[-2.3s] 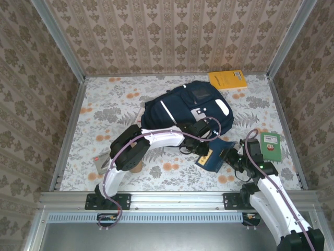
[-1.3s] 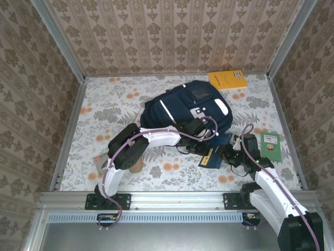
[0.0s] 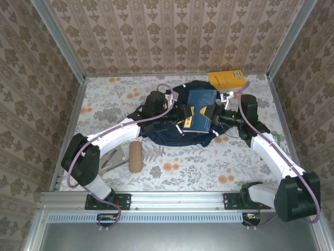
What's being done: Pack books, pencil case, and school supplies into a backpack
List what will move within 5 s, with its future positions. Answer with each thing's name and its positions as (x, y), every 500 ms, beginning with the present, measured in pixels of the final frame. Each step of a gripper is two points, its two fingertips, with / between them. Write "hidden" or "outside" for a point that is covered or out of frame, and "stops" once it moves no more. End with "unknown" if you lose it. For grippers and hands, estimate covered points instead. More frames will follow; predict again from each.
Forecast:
blue book with yellow label: (200, 111) (194, 110) (189, 109) (174, 112) (134, 116) (127, 126) (130, 128) hidden hidden hidden hidden
left gripper: (193, 111)/(183, 120) (189, 109)/(181, 116) (184, 107)/(179, 112) (169, 110)/(165, 115) (131, 117)/(128, 122) (125, 127)/(123, 131) (130, 128)/(127, 132) (144, 124)/(141, 129) (157, 121)/(155, 126) (165, 118)/(163, 124) (150, 117)/(147, 125)
right gripper: (201, 111)/(213, 120) (197, 110)/(208, 118) (192, 109)/(204, 117) (185, 109)/(196, 118) (170, 116)/(171, 122) (158, 125)/(163, 129) (162, 119)/(166, 123) (164, 116)/(169, 120) (167, 114)/(171, 117) (172, 109)/(176, 112) (185, 94)/(189, 101)

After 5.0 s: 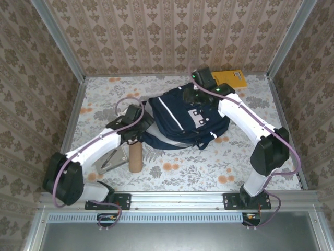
navy backpack: (185, 117) (184, 117) (184, 117) (184, 117) (184, 117) (184, 117) (183, 117) (183, 117) (170, 113) stops
yellow book: (228, 80) (228, 80) (228, 80) (228, 84) (238, 105) (241, 108) (243, 111) (244, 113) (242, 112) (239, 115) (231, 125)
left gripper: (151, 117)/(148, 125) (143, 117)/(142, 124) (140, 117)/(141, 125) (138, 117)/(140, 125) (140, 118)/(141, 126) (143, 120)/(143, 127) (143, 121)/(143, 128) (146, 122)/(144, 130) (146, 124)/(144, 132) (151, 124)/(149, 132) (167, 125)/(165, 132)
right gripper: (183, 95)/(186, 102) (214, 84)/(220, 92) (217, 75)/(222, 84) (223, 82)/(229, 93) (238, 104)/(246, 116) (229, 95)/(238, 105) (229, 113)/(238, 123) (225, 124)/(235, 133) (212, 114)/(221, 123) (222, 110)/(232, 119) (221, 120)/(230, 128)

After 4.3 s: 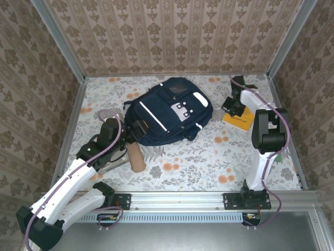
yellow book: (242, 112) (233, 122) (225, 132) (217, 142) (217, 142) (216, 141) (217, 140) (219, 138) (220, 136) (206, 122) (165, 109)
left gripper: (146, 124)/(144, 132) (161, 125)/(160, 132) (177, 126)/(175, 133) (193, 127)/(190, 133) (209, 134)/(204, 140) (214, 137)/(204, 142) (213, 135)/(200, 142) (215, 133)/(203, 141) (214, 133)/(205, 139) (198, 126)/(194, 130) (162, 119)/(159, 124)
right gripper: (222, 107)/(232, 116) (221, 117)/(230, 125) (220, 127)/(228, 134) (219, 136)/(226, 142) (222, 140)/(233, 148) (221, 139)/(233, 149) (222, 139)/(234, 149) (222, 138)/(234, 148) (224, 136)/(234, 146) (217, 127)/(222, 134) (189, 119)/(194, 126)

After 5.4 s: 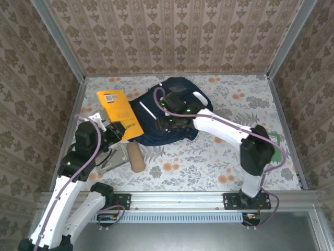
navy backpack: (169, 112) (169, 112) (170, 111) (169, 113) (168, 114) (168, 115) (168, 115) (169, 115) (172, 114) (177, 112) (181, 110)
yellow book: (120, 115) (110, 129) (110, 129) (119, 122) (129, 114) (144, 111) (152, 116) hidden hidden (167, 112) hidden
left gripper: (123, 127)/(121, 132) (115, 140)/(113, 145) (115, 140)/(113, 145) (124, 131)/(122, 136) (133, 121)/(130, 127) (146, 115)/(143, 121) (150, 123)/(147, 129) (158, 120)/(154, 129) (148, 119)/(147, 128) (136, 127)/(135, 135) (123, 145)/(119, 154)
right gripper: (157, 122)/(161, 130) (142, 127)/(149, 133) (145, 129)/(150, 134) (149, 121)/(153, 125) (153, 113)/(157, 116) (154, 110)/(159, 113) (155, 110)/(159, 113) (156, 110)/(160, 113) (166, 106)/(169, 109) (171, 104)/(175, 108) (171, 108)/(174, 111)

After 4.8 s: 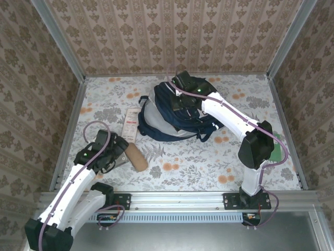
gray notebook with pen picture: (111, 159) (111, 159) (110, 156) (110, 147) (114, 141) (116, 140) (116, 140) (119, 134) (134, 125) (154, 115) (154, 115)
left gripper: (126, 141)/(124, 148) (120, 151)/(112, 164) (116, 146)/(110, 159) (117, 136)/(109, 152) (124, 132)/(107, 150) (131, 136)/(106, 154) (133, 137)/(109, 153) (133, 132)/(112, 149) (148, 122)/(131, 136) (164, 115)/(149, 127) (166, 111)/(151, 126)

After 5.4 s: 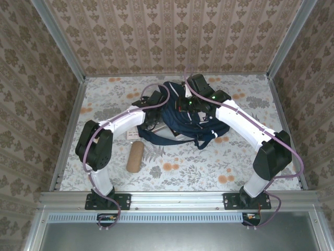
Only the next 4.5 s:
brown pencil case: (136, 157) (136, 157) (136, 157) (137, 157) (143, 146) (158, 127) (167, 120) (167, 120) (167, 120) hidden
left gripper: (165, 110)/(151, 126) (155, 113)/(151, 126) (145, 145)/(144, 154) (146, 157)/(133, 161) (151, 150)/(136, 153) (166, 132)/(151, 134) (175, 125)/(160, 127) (176, 125)/(160, 127) (170, 130)/(159, 133) (171, 130)/(165, 135)

